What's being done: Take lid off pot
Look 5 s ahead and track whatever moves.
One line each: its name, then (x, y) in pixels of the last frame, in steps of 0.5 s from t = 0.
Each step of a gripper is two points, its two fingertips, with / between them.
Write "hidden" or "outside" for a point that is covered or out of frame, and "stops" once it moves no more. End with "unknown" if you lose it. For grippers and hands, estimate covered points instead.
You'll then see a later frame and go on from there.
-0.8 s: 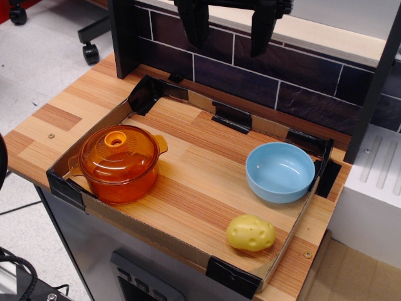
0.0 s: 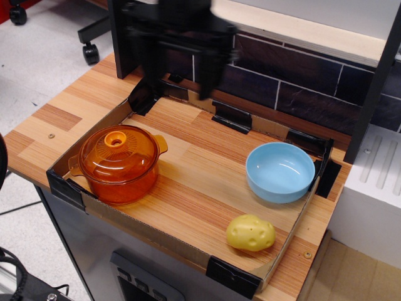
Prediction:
orange transparent lid: (118, 152) (118, 152) (118, 152) (118, 152) (120, 153) (122, 154) (134, 145) (158, 122) (183, 98) (192, 115) (194, 128)
black robot gripper: (153, 87)/(204, 98) (113, 89)/(154, 105) (90, 108)/(123, 128) (90, 144)/(121, 167) (95, 143)/(125, 163) (105, 142)/(128, 156) (120, 131)/(141, 141) (146, 107)/(167, 115) (171, 83)/(194, 88) (178, 102)/(207, 110) (175, 117)/(213, 129)

